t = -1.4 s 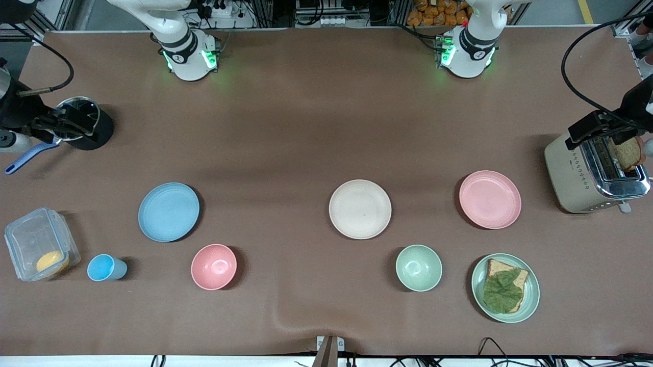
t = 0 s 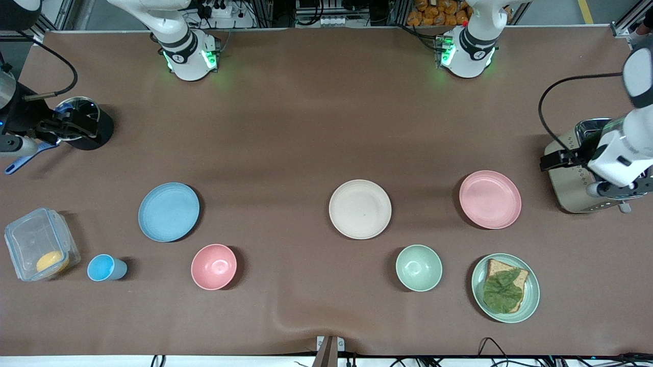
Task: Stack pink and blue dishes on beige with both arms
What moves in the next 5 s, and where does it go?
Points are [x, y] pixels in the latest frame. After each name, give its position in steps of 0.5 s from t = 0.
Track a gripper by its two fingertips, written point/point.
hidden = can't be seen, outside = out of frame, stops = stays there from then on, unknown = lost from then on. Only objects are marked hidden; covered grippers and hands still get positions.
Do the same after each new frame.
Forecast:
pink plate: [490, 200] [490, 200] [490, 200] [490, 200] [471, 200] [451, 201] [430, 202] [406, 201] [383, 200] [362, 200] [361, 205]
blue plate: [168, 212] [168, 212] [168, 212] [168, 212] [169, 212] [170, 211] [171, 211] [172, 211] [173, 210] [178, 210] [211, 207]
robot's left gripper: [543, 167]/[580, 163] [521, 189]/[552, 181] [512, 198]/[537, 188] [506, 201]/[527, 193] [512, 199]/[517, 197] [509, 197]/[511, 197] [454, 187]/[455, 186] [413, 184]/[414, 183] [394, 187]/[396, 186] [387, 187]/[388, 186] [383, 193]/[391, 190]
robot's right gripper: [59, 142]/[99, 141] [80, 167]/[117, 166] [100, 194]/[131, 197] [118, 198]/[144, 201] [128, 200]/[151, 204] [139, 202]/[151, 204] [145, 204]/[146, 205] [141, 209]/[142, 210] [134, 206]/[135, 206] [143, 205]/[144, 205] [170, 206]/[171, 206]

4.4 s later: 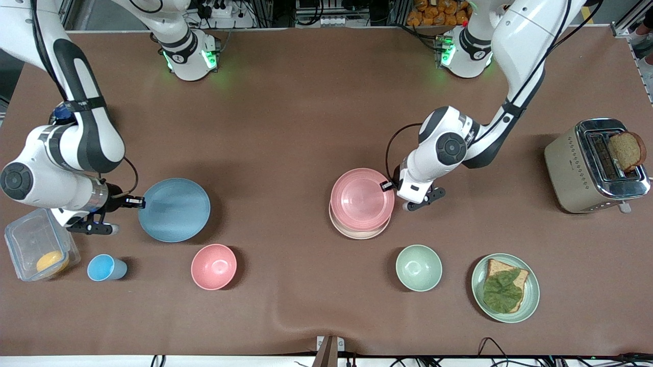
blue plate: [173, 210] [206, 208] [243, 204] [298, 197] [334, 194] [351, 200] [358, 206] stops
robot's left gripper: [388, 186]/[389, 186] [384, 192]/[390, 189] [410, 204]/[433, 192] [510, 194]/[539, 175] [596, 177]/[637, 164] [607, 159]/[652, 147] [599, 157]/[643, 146] [596, 156]/[640, 146] [594, 158]/[637, 147] [593, 158]/[636, 148] [587, 159]/[630, 149]
robot's right gripper: [141, 205]/[142, 205] [166, 206]/[167, 207] [215, 197]/[216, 197] [266, 185]/[267, 185] [303, 186]/[304, 186] [320, 191]/[321, 191] [330, 194]/[332, 195] [309, 198]/[330, 200] [220, 209]/[249, 209] [154, 207]/[187, 207] [106, 168]/[144, 165]

